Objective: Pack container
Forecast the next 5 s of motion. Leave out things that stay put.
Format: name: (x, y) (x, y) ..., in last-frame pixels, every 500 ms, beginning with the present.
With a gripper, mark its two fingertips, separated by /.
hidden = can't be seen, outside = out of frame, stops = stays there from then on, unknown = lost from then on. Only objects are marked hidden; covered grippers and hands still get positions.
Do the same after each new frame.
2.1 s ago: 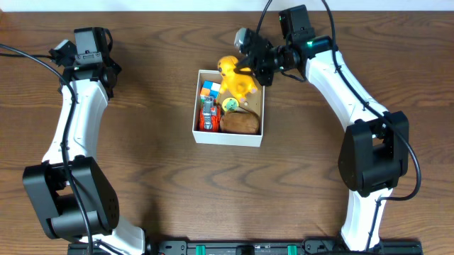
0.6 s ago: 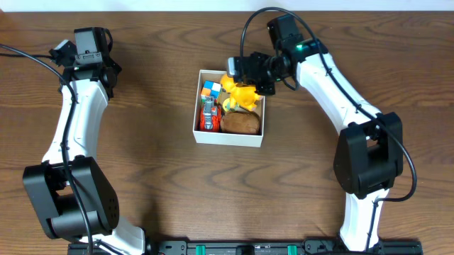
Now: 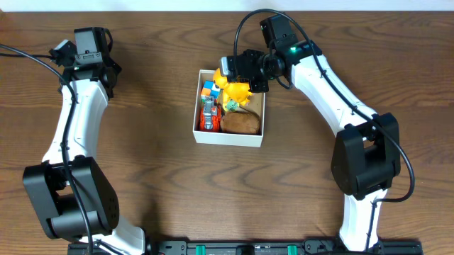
yellow rubber animal toy: (233, 88) (238, 96) (245, 94) (243, 98) stops
robot's right gripper: (231, 80)/(231, 80) (235, 88)/(235, 88) (243, 85)/(243, 84) (242, 86)/(242, 66) (254, 32)/(276, 6) (321, 21)/(357, 10) (326, 20)/(363, 11) stops

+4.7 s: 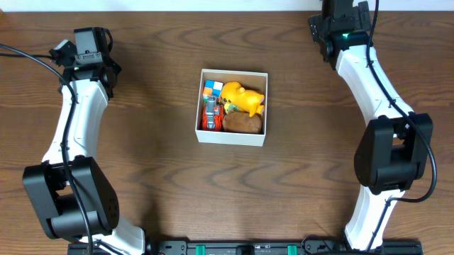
robot's left gripper: (73, 93)/(98, 68) (73, 93)/(98, 68) (73, 93)/(98, 68) (73, 93)/(98, 68) (73, 93)/(98, 68) (67, 103)/(93, 79) (60, 93)/(83, 63) (2, 145)/(23, 99) (51, 164)/(66, 131) (73, 167)/(87, 142) (89, 163)/(104, 140)

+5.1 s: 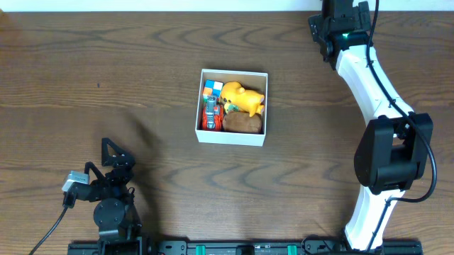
robot's left gripper: (89, 163)/(105, 140) (94, 157)/(120, 138) (99, 153)/(133, 140) stops
robot's right gripper: (326, 20)/(363, 11) (326, 20)/(363, 11) (326, 20)/(363, 11) (326, 20)/(363, 11) (326, 20)/(363, 11) (326, 20)/(362, 11) outside (377, 23)/(447, 10) (376, 122)/(443, 114) (339, 130)/(388, 124) (327, 133)/(370, 128)

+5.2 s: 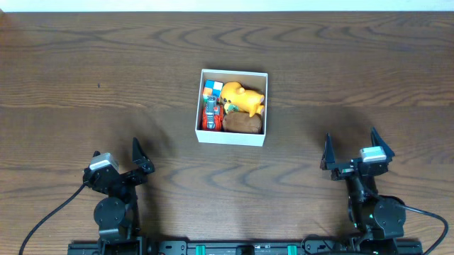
robot's right gripper: (327, 133)/(370, 128) (326, 139)/(368, 134) (321, 144)/(361, 139) stops

